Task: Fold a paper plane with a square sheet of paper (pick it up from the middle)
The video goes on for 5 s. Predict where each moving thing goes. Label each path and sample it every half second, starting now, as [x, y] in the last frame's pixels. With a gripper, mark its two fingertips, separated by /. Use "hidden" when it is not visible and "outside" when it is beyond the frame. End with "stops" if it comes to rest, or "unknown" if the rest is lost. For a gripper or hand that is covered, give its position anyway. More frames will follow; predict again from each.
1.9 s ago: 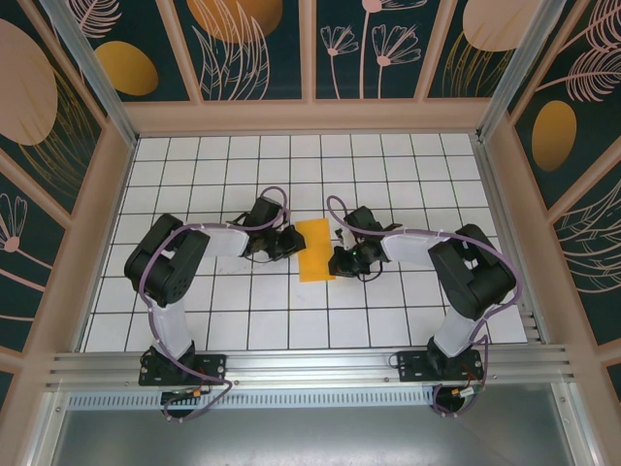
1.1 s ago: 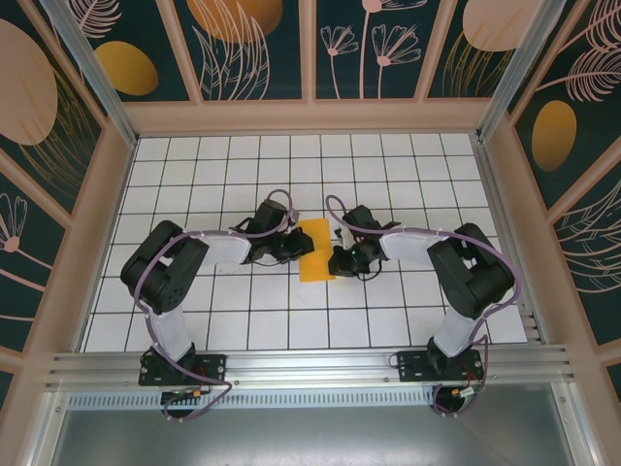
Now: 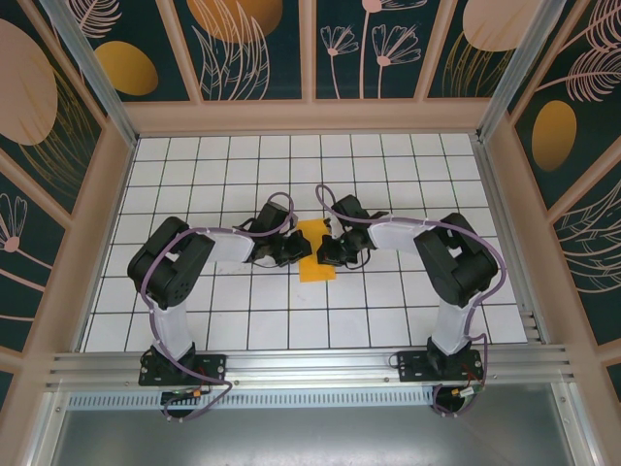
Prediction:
orange paper sheet: [315, 249] [315, 249] [315, 249] [315, 249] [315, 249] [314, 249] [315, 249] [315, 249] [315, 247] [313, 242] [282, 187]
robot's left gripper: [309, 254]/[311, 253] [309, 254]/[310, 253] [309, 254]/[310, 253] [309, 254]/[311, 252] [306, 239]/[314, 235] [302, 247]/[310, 241] [304, 253]/[311, 247] [309, 249]/[317, 243] [313, 247]/[317, 244] [312, 240]/[312, 239] [282, 187]/[283, 187]
robot's right gripper: [319, 262]/[320, 263] [319, 265]/[319, 265] [330, 273]/[331, 273] [341, 278]/[343, 278] [337, 245]/[347, 249] [328, 246]/[335, 249] [331, 246]/[332, 247] [332, 247]/[333, 248] [331, 244]/[340, 248] [350, 210]/[370, 220] [369, 210]/[392, 225]

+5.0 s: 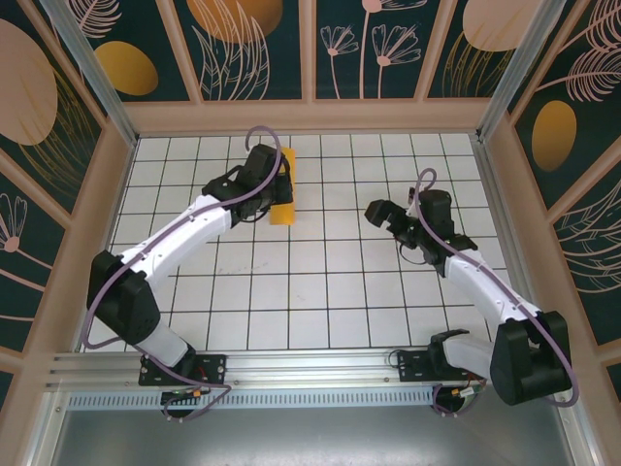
orange paper sheet: [282, 187] [280, 194] [281, 201] [301, 212] [307, 219] [305, 222] [302, 226] [313, 235] [326, 246] stops
robot's left gripper: [281, 187]/[282, 187] [267, 193]/[268, 194] [296, 214]/[297, 214] [308, 215]/[322, 220] [283, 198]/[316, 196] [226, 219]/[256, 206] [224, 223]/[253, 209] [238, 222]/[263, 209] [292, 227]/[300, 221] [320, 236]/[324, 234] [318, 241]/[322, 239]
robot's right gripper: [369, 211]/[392, 225] [379, 212]/[404, 228] [398, 217]/[422, 236] [403, 218]/[427, 238] [373, 222]/[393, 235] [296, 220]/[301, 222] [285, 229]/[290, 230] [311, 262]/[319, 260] [338, 242]/[353, 248] [352, 249]/[366, 259] [350, 252]/[363, 262]

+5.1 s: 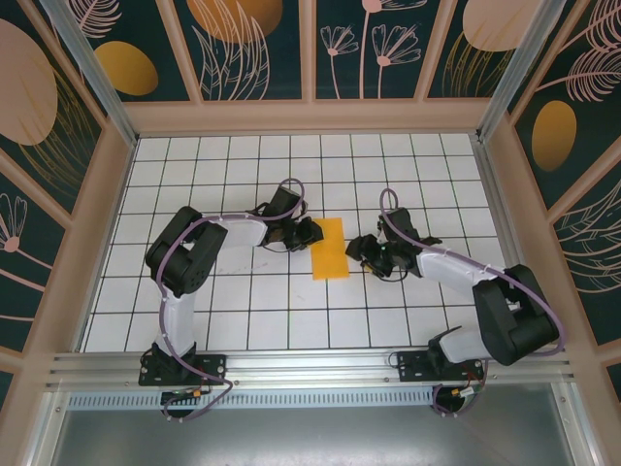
robot's left gripper: [318, 241]/[322, 239] [317, 241]/[321, 239] [317, 241]/[321, 239] [318, 241]/[322, 238] [312, 224]/[316, 223] [311, 230]/[314, 230] stops
robot's right gripper: [348, 254]/[362, 264] [340, 268]/[352, 276] [338, 266]/[347, 273] [342, 263]/[342, 264] [335, 256]/[335, 257] [331, 250]/[332, 250] [325, 246]/[326, 246] [324, 247]/[324, 247] stops

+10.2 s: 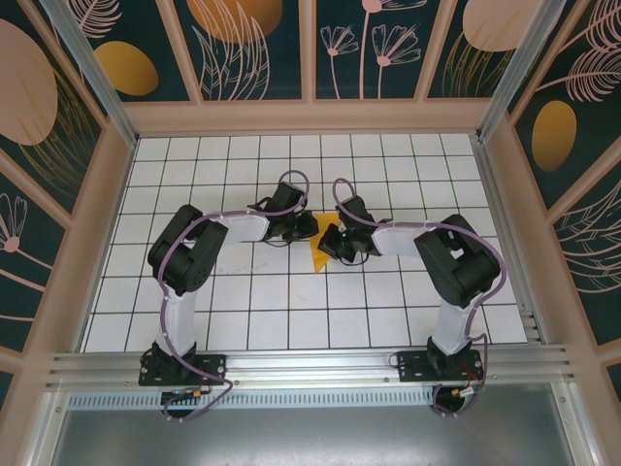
robot's left gripper: [313, 231]/[316, 230] [313, 231]/[316, 230] [313, 231]/[316, 230] [292, 215]/[298, 212] [296, 227]/[300, 224] [303, 232]/[306, 231] [314, 238]/[315, 238] [315, 246]/[315, 246] stops

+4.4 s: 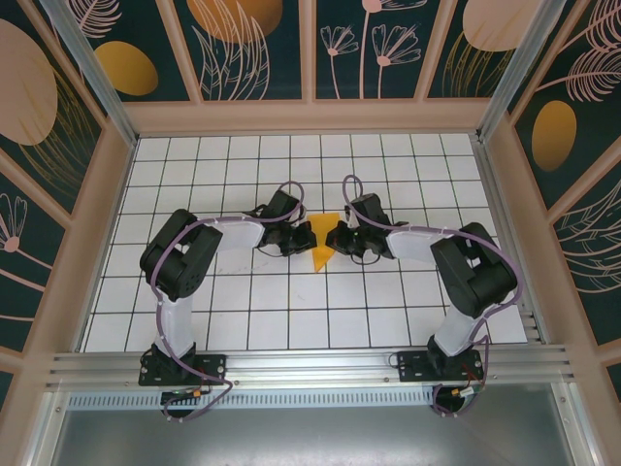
robot's right gripper: [327, 243]/[327, 243] [332, 251]/[332, 251] [340, 245]/[340, 245] [336, 240]/[337, 240] [336, 238]/[337, 238] [347, 227]/[347, 228] [323, 264]/[323, 265] stops

